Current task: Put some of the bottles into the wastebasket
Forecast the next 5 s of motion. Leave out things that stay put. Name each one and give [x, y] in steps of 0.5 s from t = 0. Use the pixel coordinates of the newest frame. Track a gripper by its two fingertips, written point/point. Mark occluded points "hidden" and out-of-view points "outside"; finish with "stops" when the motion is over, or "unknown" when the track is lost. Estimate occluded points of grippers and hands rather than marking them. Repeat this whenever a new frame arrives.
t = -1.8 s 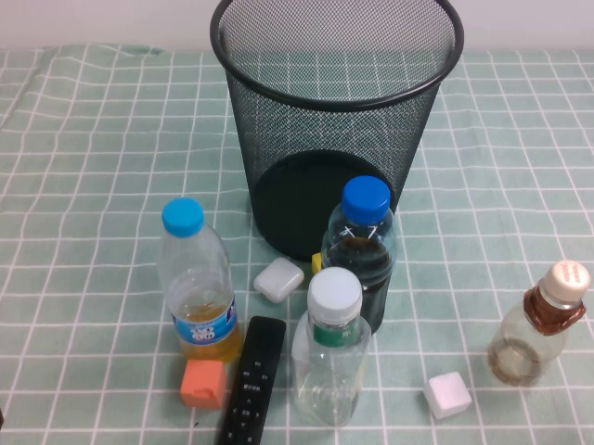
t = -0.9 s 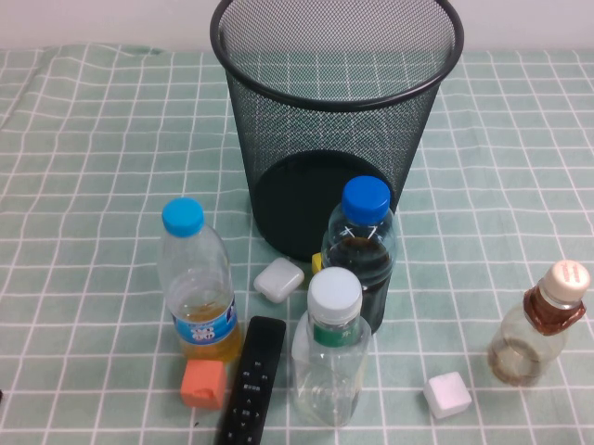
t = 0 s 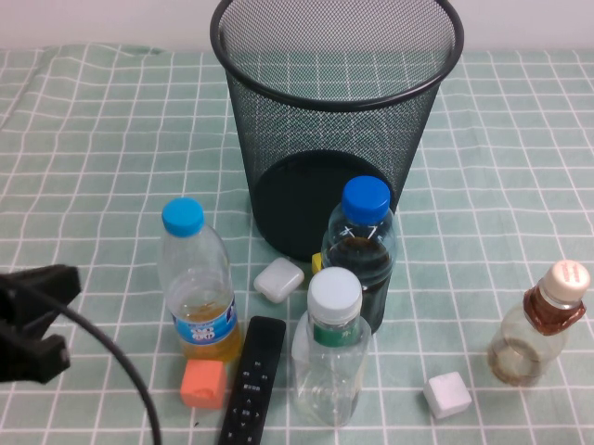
clear bottle with white cap and green label: [330, 349] [330, 349] [330, 349] [330, 349] [328, 299] [322, 177] [315, 54] [323, 46] [332, 109] [329, 157] [322, 170]
robot's left gripper: [128, 328]/[128, 328] [265, 357]/[265, 358] [322, 328]/[344, 386] [395, 316]/[418, 378] [397, 328]/[417, 373] [415, 258]/[441, 287] outside outside [413, 74]/[447, 94] outside outside
robot's right gripper: outside outside outside outside outside outside outside outside outside outside [577, 297]/outside

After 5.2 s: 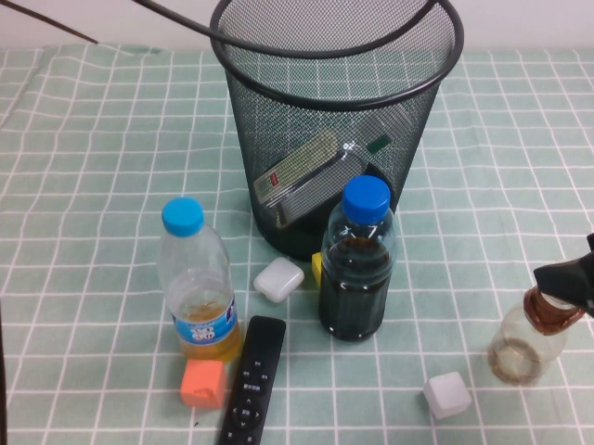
clear bottle with cream cap and brown label: [537, 326] [540, 327] [579, 225] [516, 5] [323, 63] [320, 137] [330, 136] [340, 136] stops
robot's left gripper: outside outside outside [175, 176]/[176, 176] [160, 400]/[160, 400] [72, 431]/[72, 432] [83, 439]/[84, 439] outside stops
robot's right gripper: [574, 309]/outside [551, 317]/[581, 299] outside outside [330, 20]/[367, 7] outside outside outside outside outside outside

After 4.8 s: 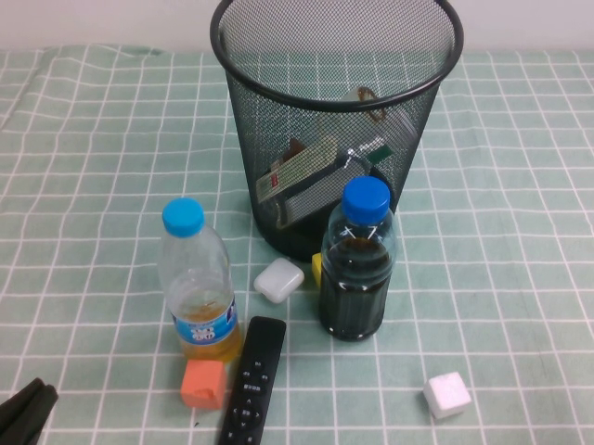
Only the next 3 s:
robot's left gripper: outside outside outside outside [10, 420]/[10, 420] outside outside

